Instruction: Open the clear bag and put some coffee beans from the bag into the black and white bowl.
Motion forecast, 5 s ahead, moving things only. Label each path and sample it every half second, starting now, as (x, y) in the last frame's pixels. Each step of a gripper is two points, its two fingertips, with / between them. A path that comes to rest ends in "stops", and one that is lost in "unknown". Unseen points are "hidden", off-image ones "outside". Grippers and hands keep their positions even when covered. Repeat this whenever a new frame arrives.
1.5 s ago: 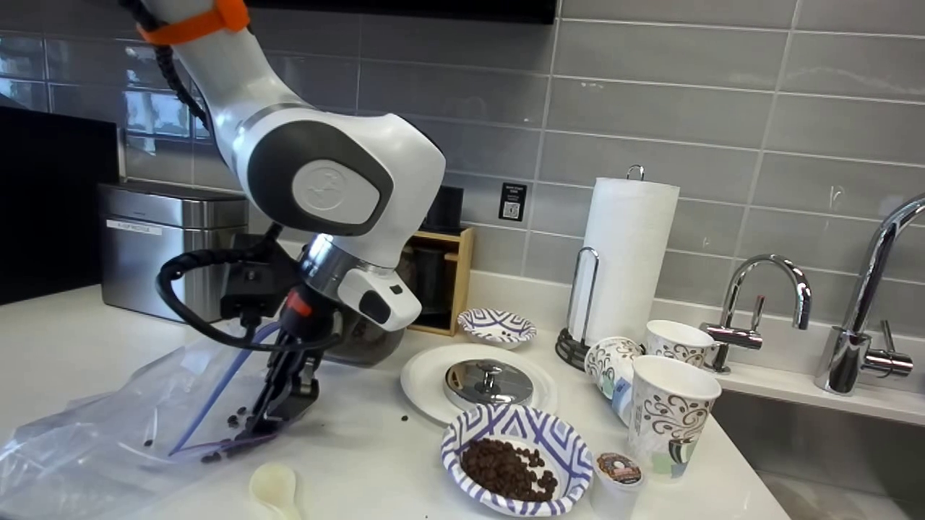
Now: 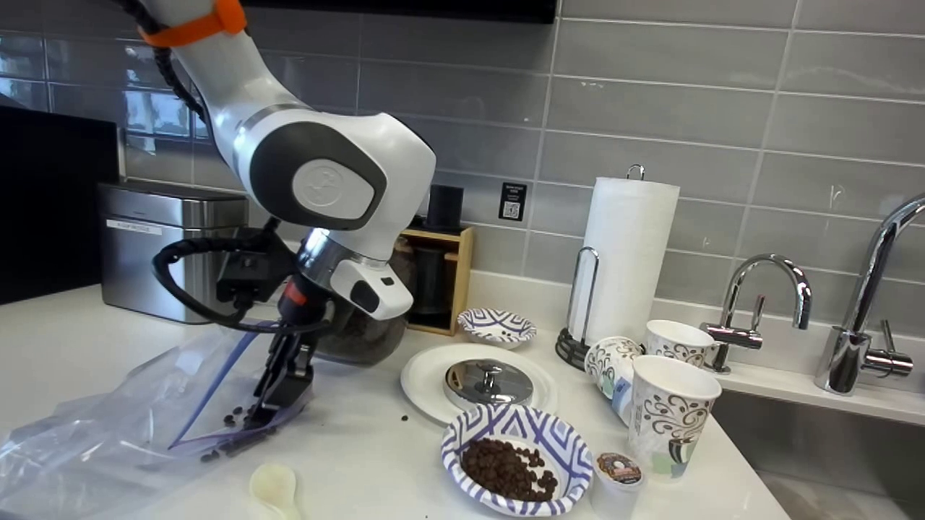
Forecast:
pinch of coffee beans: (250, 423) (247, 420) (247, 420) (283, 379) (354, 348) (455, 364) hidden hidden hidden hidden hidden
gripper: (260, 420)/(262, 397) (258, 412)/(259, 409) (261, 411)/(262, 408) (280, 382)/(281, 379) (350, 347)/(351, 344) (460, 368)/(459, 365) (499, 378)/(497, 375) (510, 397)/(489, 362) (528, 361)/(472, 311) (464, 262)/(384, 224) (427, 189)/(310, 169)

